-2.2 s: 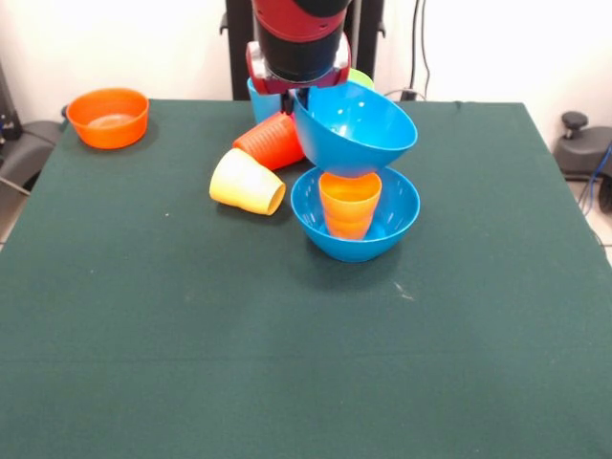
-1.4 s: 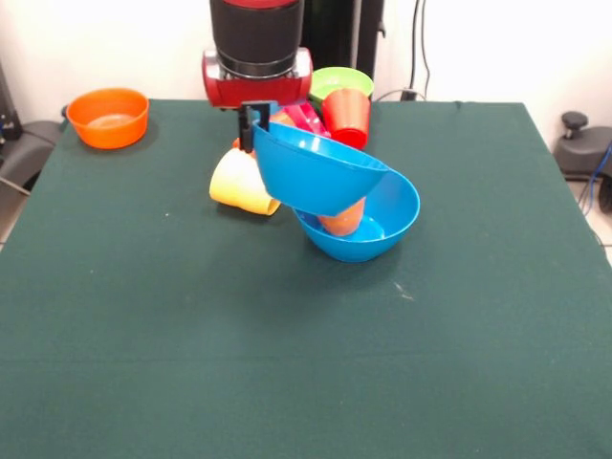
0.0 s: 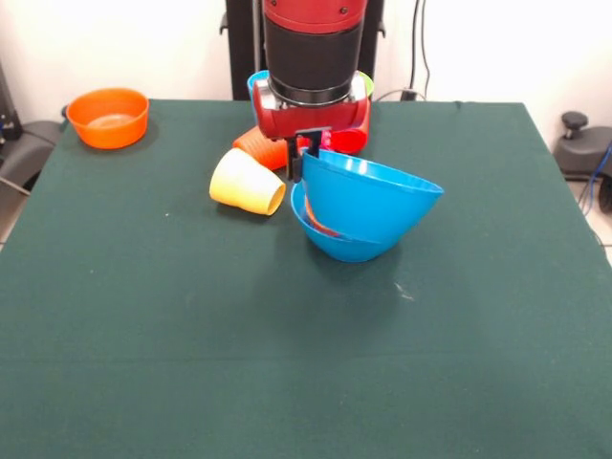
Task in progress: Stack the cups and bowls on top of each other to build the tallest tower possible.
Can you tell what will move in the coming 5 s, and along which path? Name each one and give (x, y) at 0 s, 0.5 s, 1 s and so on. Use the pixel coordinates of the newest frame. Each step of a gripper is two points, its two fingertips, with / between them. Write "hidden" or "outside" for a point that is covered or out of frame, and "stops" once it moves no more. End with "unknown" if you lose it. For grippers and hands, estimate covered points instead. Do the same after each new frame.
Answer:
blue bowl: (368, 194) (382, 194) (389, 173) (393, 162) (387, 171) (393, 177) (398, 179) (398, 181) (399, 186) (418, 220) (445, 268)
light orange cup: (338, 208) (359, 213) (363, 213) (355, 216) (359, 216) (358, 218) (362, 219) (362, 219) (365, 219) (365, 219) hidden
gripper: (304, 180)/(304, 180) (316, 179)/(316, 179) (322, 163)/(322, 163) (332, 147)/(332, 147) (323, 163)/(323, 163) (335, 201)/(335, 201) (346, 204)/(346, 204) (345, 209)/(345, 209) (342, 218)/(342, 218) (359, 241)/(359, 241) (386, 295)/(386, 295)

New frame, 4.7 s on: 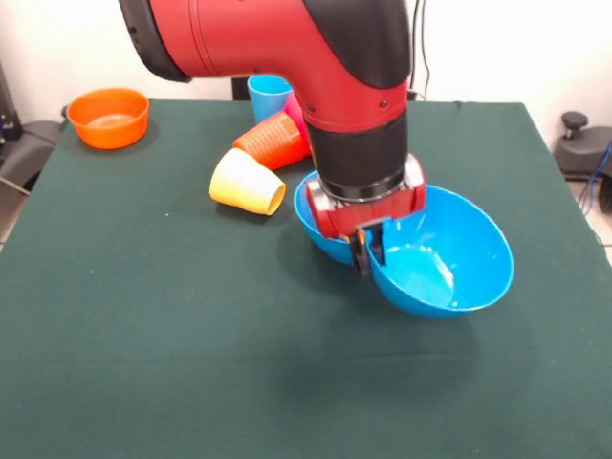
blue bowl: (437, 250) (449, 277) (446, 276) (457, 266) (471, 236) (438, 190) (377, 173) (361, 175) (364, 185) (369, 187) (386, 200)
blue bowl: (359, 213) (359, 213) (359, 213) (359, 213) (359, 213) (359, 213) (359, 213) (359, 213) (359, 213) (344, 210) (344, 211)
light orange cup: (361, 218) hidden (359, 217) (359, 217) (359, 217) (359, 217) (359, 217) hidden hidden (338, 223) (330, 231)
gripper: (375, 275)/(375, 275) (388, 299)/(388, 299) (388, 301)/(388, 301) (400, 291)/(400, 291) (408, 258)/(408, 258) (370, 215)/(370, 215) (306, 194)/(306, 194) (299, 197)/(299, 197) (303, 207)/(303, 207) (313, 226)/(313, 226) (331, 236)/(331, 236)

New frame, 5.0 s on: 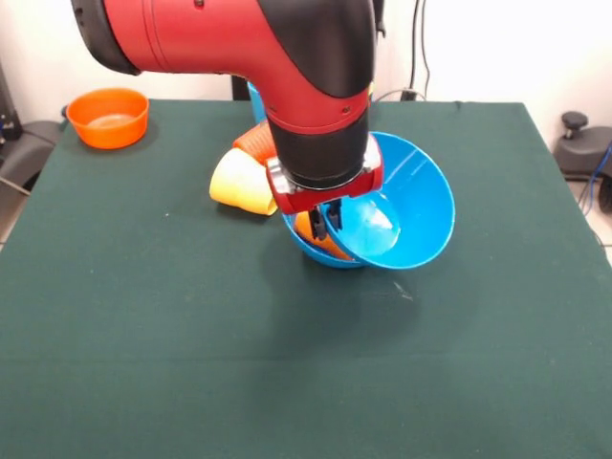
blue bowl: (386, 200) (410, 208) (417, 221) (398, 230) (398, 231) (412, 226) (413, 213) (438, 191) (444, 173) (411, 175) (383, 181)
blue bowl: (344, 211) (345, 211) (353, 208) (345, 202) (337, 202) (319, 208) stops
light orange cup: (330, 231) (340, 234) (338, 230) (333, 217) (324, 214) (317, 212) stops
yellow cup: (246, 184) (246, 184) (246, 184) (246, 184) (246, 184) (233, 177) stops
gripper: (331, 236)/(331, 236) (351, 237)/(351, 237) (355, 238)/(355, 238) (332, 244)/(332, 244) (336, 250)/(336, 250) (350, 260)/(350, 260) (333, 251)/(333, 251) (376, 227)/(376, 227) (393, 210)/(393, 210) (356, 216)/(356, 216) (325, 220)/(325, 220)

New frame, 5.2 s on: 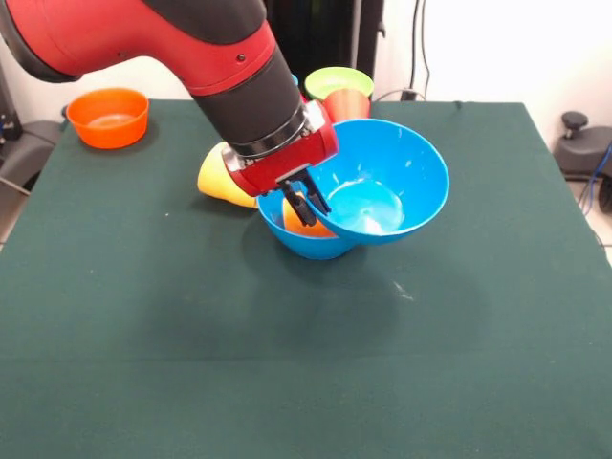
blue bowl: (374, 182) (371, 180) (367, 173) (360, 169) (350, 170) (344, 172) (338, 170) (338, 167) (336, 169) (328, 176) (328, 176)
gripper: (321, 219)/(321, 219) (318, 218)/(318, 218) (316, 213)/(316, 213) (309, 207)/(309, 207) (299, 208)/(299, 208) (293, 210)/(293, 210) (287, 203)/(287, 203) (286, 200)/(286, 200) (294, 196)/(277, 205) (300, 192)/(268, 209) (297, 194)/(265, 210)

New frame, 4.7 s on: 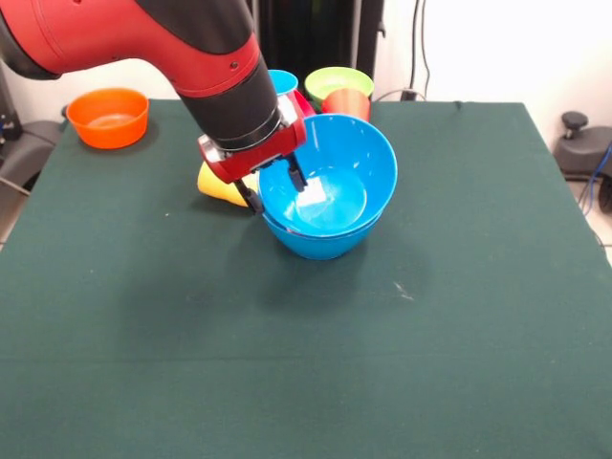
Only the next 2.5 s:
gripper: (300, 192)/(268, 209) (289, 196)/(256, 212) (258, 179)/(224, 194) (188, 169)/(152, 186) (123, 166)/(90, 190) (107, 133)/(77, 158)

